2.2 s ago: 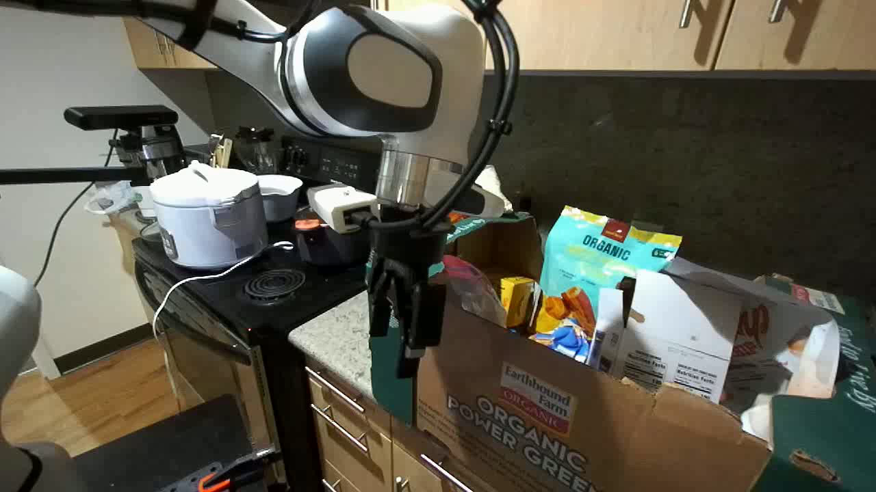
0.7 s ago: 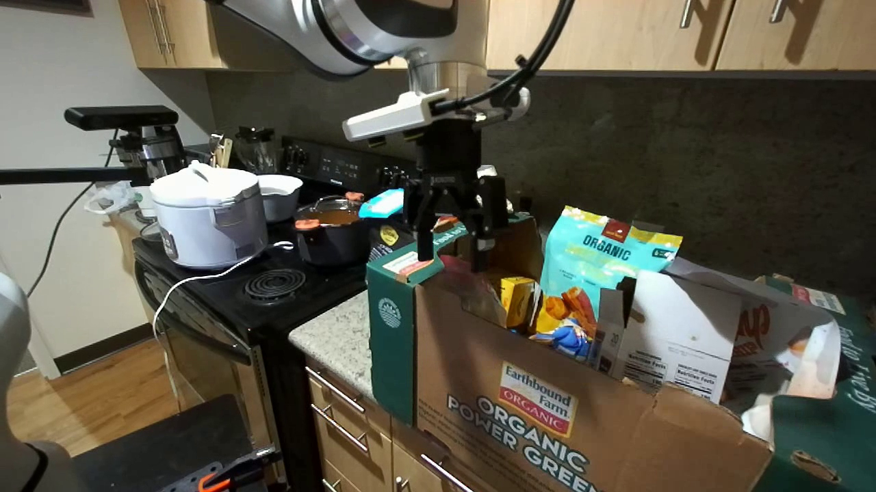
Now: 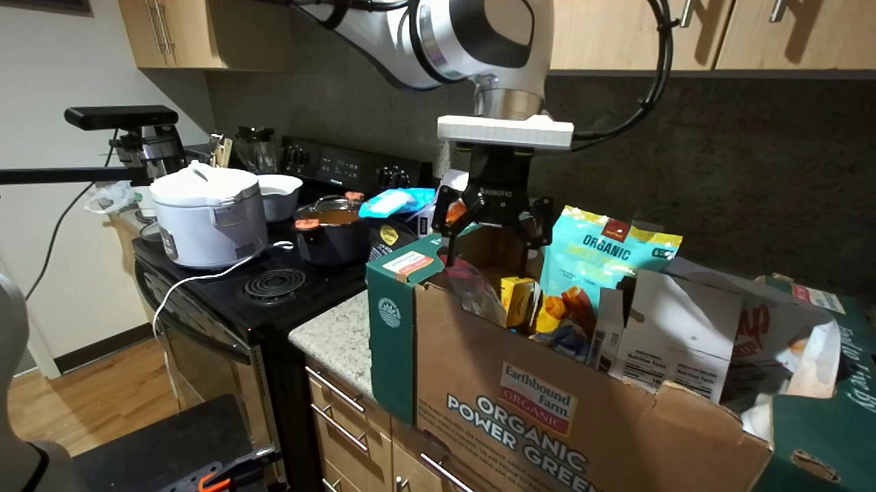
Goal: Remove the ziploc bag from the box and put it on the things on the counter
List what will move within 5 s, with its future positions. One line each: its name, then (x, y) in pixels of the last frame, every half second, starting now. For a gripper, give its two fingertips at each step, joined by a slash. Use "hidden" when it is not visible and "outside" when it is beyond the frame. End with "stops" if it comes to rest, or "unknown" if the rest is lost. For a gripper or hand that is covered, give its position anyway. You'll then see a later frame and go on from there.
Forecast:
clear ziploc bag with pink seal: (476, 309) (476, 309) (476, 309) (476, 309) (478, 306) (480, 303) (482, 301) (486, 283) (488, 258) (490, 227) (490, 206)
gripper: (519, 277)/(454, 267) (508, 292)/(445, 276) (497, 305)/(440, 287) (490, 307)/(438, 288) (488, 315)/(460, 305) (494, 292)/(492, 292) (496, 277)/(495, 276) (501, 244)/(500, 244) (498, 205)/(497, 205) (497, 157)/(496, 157) (499, 125)/(497, 126)

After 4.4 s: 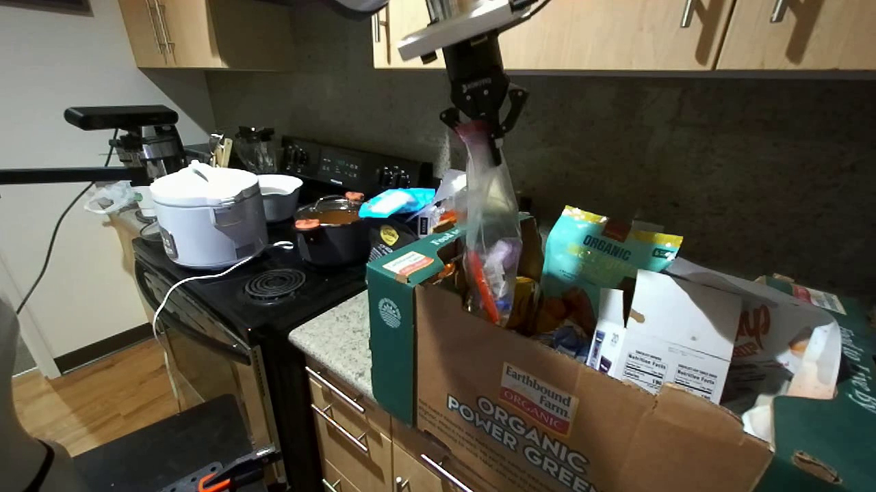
clear ziploc bag with pink seal: (490, 231) (490, 210) (487, 190) (465, 170) (442, 150) (421, 134) (405, 137) (411, 151) (414, 165) (416, 173) (417, 178)
gripper: (497, 166)/(496, 166) (498, 129)/(497, 129) (499, 125)/(498, 125) (494, 116)/(492, 116) (457, 61)/(456, 62) (428, 65)/(427, 66) (418, 78)/(417, 78) (425, 98)/(424, 98) (435, 121)/(434, 121) (446, 138)/(445, 138) (453, 159)/(452, 159)

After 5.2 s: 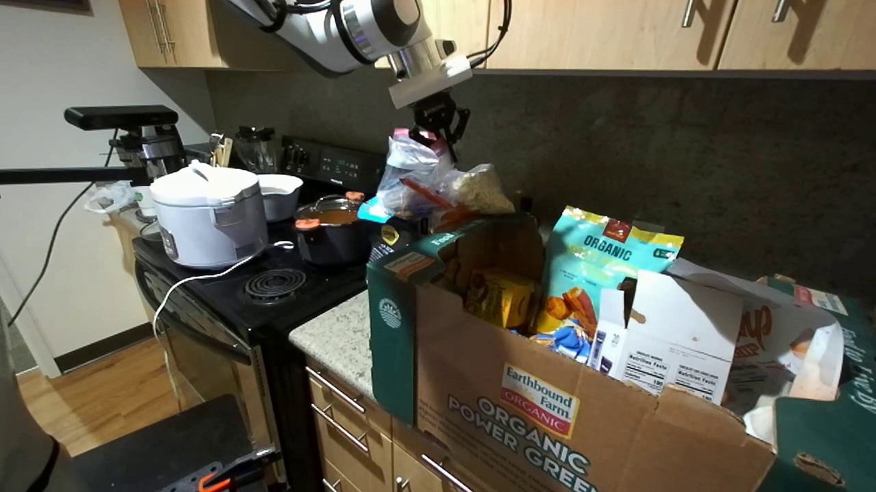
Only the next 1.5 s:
gripper: (455, 161)/(453, 161) (472, 143)/(450, 153) (497, 112)/(455, 133) (515, 94)/(470, 117)

